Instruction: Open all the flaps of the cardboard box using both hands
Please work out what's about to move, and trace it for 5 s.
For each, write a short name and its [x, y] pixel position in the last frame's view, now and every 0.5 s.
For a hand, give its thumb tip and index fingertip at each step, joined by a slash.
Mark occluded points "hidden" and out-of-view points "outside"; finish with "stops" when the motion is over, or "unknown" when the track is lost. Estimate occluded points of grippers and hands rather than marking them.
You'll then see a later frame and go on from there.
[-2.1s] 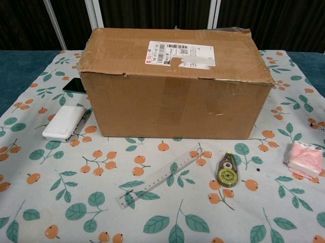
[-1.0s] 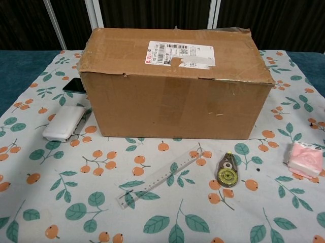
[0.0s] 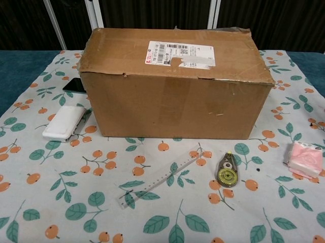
brown cardboard box: [176, 83] [176, 83] [176, 77] [176, 69] [178, 70] [175, 93] [175, 98] stops
left robot hand: outside [108, 30]/[137, 17] [117, 23]/[143, 9] outside outside outside outside outside outside outside outside
right robot hand: outside outside outside outside outside outside outside outside [274, 71]/[260, 3] [256, 73]/[246, 10] [245, 71]/[236, 10]

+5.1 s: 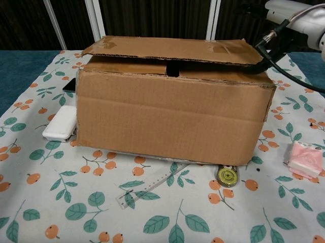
brown cardboard box: [175, 98] [175, 92] [175, 86] [175, 89] [175, 98] stops
left robot hand: outside outside outside outside outside outside outside [23, 20]/[50, 0] [86, 22]/[116, 8] [130, 37]/[164, 32] [151, 49]/[184, 48]
right robot hand: [243, 70]/[235, 10] [238, 32]/[231, 2] [232, 3]/[226, 0] outside outside outside outside outside outside outside outside

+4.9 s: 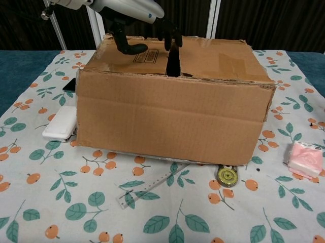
brown cardboard box: [175, 98] [175, 98] [175, 98] [173, 99] [171, 100] [170, 99] [170, 99] [169, 98] [166, 97] [163, 96] [168, 100]
left robot hand: [147, 48]/[180, 46] [155, 58]/[186, 61] [160, 62]/[184, 73] [167, 58]/[182, 77] [170, 50]/[178, 73] [158, 22]/[172, 47] [142, 1]/[159, 25] outside outside outside outside

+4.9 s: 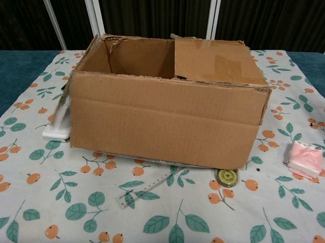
brown cardboard box: [168, 100] [168, 100] [168, 100] [168, 100] [168, 100] [168, 100] [168, 100] [169, 99] [172, 96] [190, 87] [211, 85]
right robot hand: outside outside outside [194, 4]/[179, 31] [160, 28]/[153, 56] [154, 49]/[163, 73] [172, 46]/[179, 65] [184, 24]/[191, 43] [198, 4]/[204, 22] outside outside

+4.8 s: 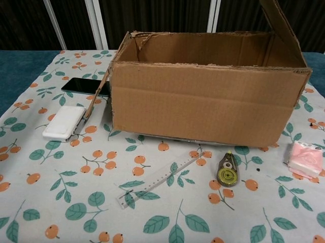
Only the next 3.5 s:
brown cardboard box: [207, 85] [219, 85] [225, 85] [226, 86] [226, 86] [226, 87] [224, 89] [223, 89]

